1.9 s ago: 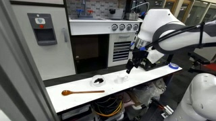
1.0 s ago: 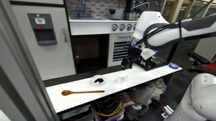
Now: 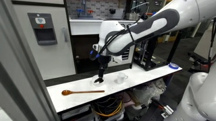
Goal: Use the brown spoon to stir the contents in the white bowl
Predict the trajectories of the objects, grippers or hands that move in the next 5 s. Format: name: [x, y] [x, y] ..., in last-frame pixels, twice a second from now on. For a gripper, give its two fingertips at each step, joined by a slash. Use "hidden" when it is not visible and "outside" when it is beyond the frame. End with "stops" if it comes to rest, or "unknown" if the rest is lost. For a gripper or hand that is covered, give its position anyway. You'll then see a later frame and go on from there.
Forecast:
gripper: [102, 71]/[101, 79] [99, 78]/[100, 87] [97, 78]/[99, 87] [98, 78]/[100, 87] [98, 78]/[100, 86] [93, 79]/[95, 87] [87, 82]/[88, 90] [85, 85]/[85, 94] [83, 87]/[83, 95] stops

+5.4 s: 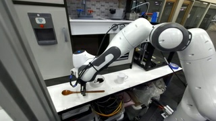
brown wooden spoon: [83, 92] [83, 90] [83, 85] [88, 78] [92, 70] [95, 66] [98, 65] [101, 64] [104, 63] stops
gripper: [84, 91]/[84, 95] [85, 92]/[85, 93] [85, 84]/[85, 85] [87, 74]/[87, 75] [94, 68]/[95, 70] [99, 63]/[100, 64] [103, 62]/[104, 63] [104, 63]/[105, 64] [105, 62]/[106, 63] [104, 62]/[106, 63] [103, 62]/[104, 63]

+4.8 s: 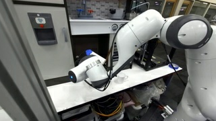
brown wooden spoon: [103, 63] [101, 62] [100, 63] [100, 65] [100, 64] [100, 64] [97, 65] [94, 66] [94, 66] [97, 66] [99, 66]
gripper: [104, 63]/[105, 63] [101, 60]/[103, 61] [100, 61]/[101, 62] [100, 64]/[102, 64] [100, 63]/[101, 63] [99, 63]/[101, 64] [98, 64]/[99, 65] [92, 66]/[94, 66] [92, 67]/[93, 68] [97, 66]/[98, 66] [99, 65]/[100, 65]

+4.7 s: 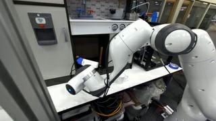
brown wooden spoon: [99, 66] [99, 66] [97, 66] [95, 66] [95, 64] [96, 63] [96, 63] [95, 64] [94, 65] stops
gripper: [99, 65]/[100, 65] [98, 65]/[100, 65] [95, 66]/[97, 67] [94, 66]/[95, 66] [94, 63]/[95, 63] [94, 62]/[96, 62] [95, 62]/[96, 62] [94, 63]/[95, 64] [92, 66]/[93, 66] [92, 67]/[93, 67] [94, 66]/[95, 66]

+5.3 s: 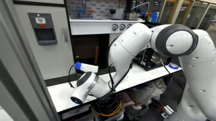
gripper: [94, 64]/[96, 65] [93, 62]/[94, 63] [92, 62]/[94, 62] [93, 65]/[94, 65] [91, 66]/[93, 67] [91, 67]/[92, 67] [94, 67]/[96, 67] [98, 66]/[99, 66] [97, 66]/[99, 66] [96, 64]/[97, 64] [96, 64]/[97, 64]

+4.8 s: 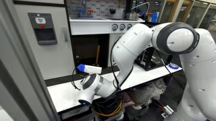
brown wooden spoon: [96, 65] [97, 65] [97, 65] [94, 65] [96, 62] [98, 58] [98, 59] [93, 67] [86, 75] [80, 81] [79, 83]
gripper: [95, 64]/[97, 64] [97, 64]/[98, 64] [96, 64]/[98, 64] [93, 65]/[95, 65] [95, 62]/[96, 62] [99, 55]/[101, 55] [99, 56]/[101, 57] [95, 65]/[96, 66] [89, 74]/[90, 75] [83, 81]/[83, 83] [83, 84]/[83, 86]

